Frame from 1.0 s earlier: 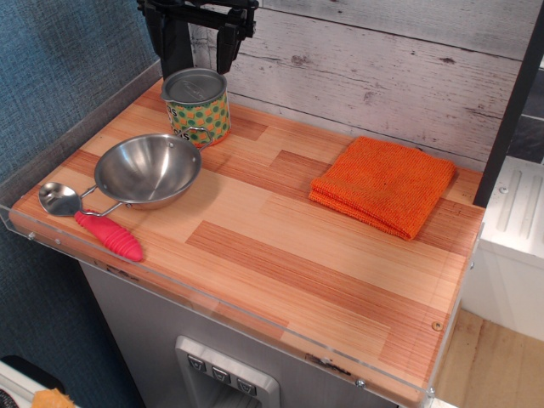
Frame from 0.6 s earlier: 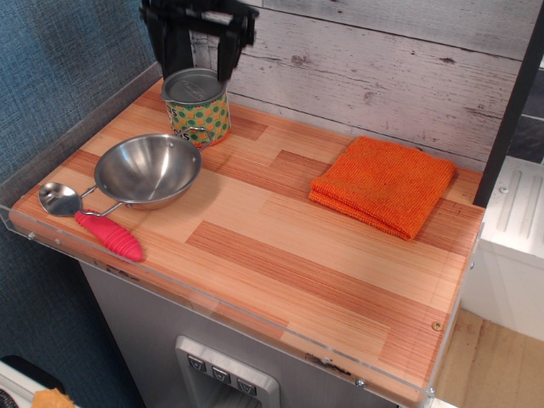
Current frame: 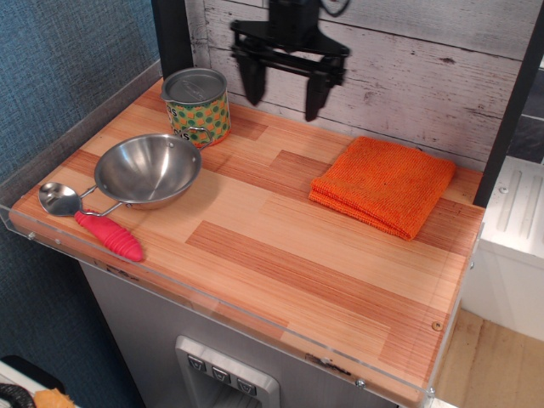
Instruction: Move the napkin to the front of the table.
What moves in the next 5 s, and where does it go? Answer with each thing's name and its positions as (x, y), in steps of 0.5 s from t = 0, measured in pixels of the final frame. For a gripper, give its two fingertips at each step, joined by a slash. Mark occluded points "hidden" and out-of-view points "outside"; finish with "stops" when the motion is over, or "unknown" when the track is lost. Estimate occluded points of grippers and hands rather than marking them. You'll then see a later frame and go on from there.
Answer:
orange folded napkin: (383, 185) (383, 185) (383, 185) (385, 187) (371, 214) (346, 256) (334, 280) (328, 285) stops
black robot gripper: (255, 105)/(310, 121) (334, 140)/(359, 148) (360, 176)/(370, 178) (364, 186)/(374, 189) (348, 216)/(360, 219) (324, 257)/(336, 261) (310, 282)/(322, 286) (305, 279)/(316, 283) (303, 250)/(331, 258) (317, 213)/(366, 229) (332, 175)/(401, 201)

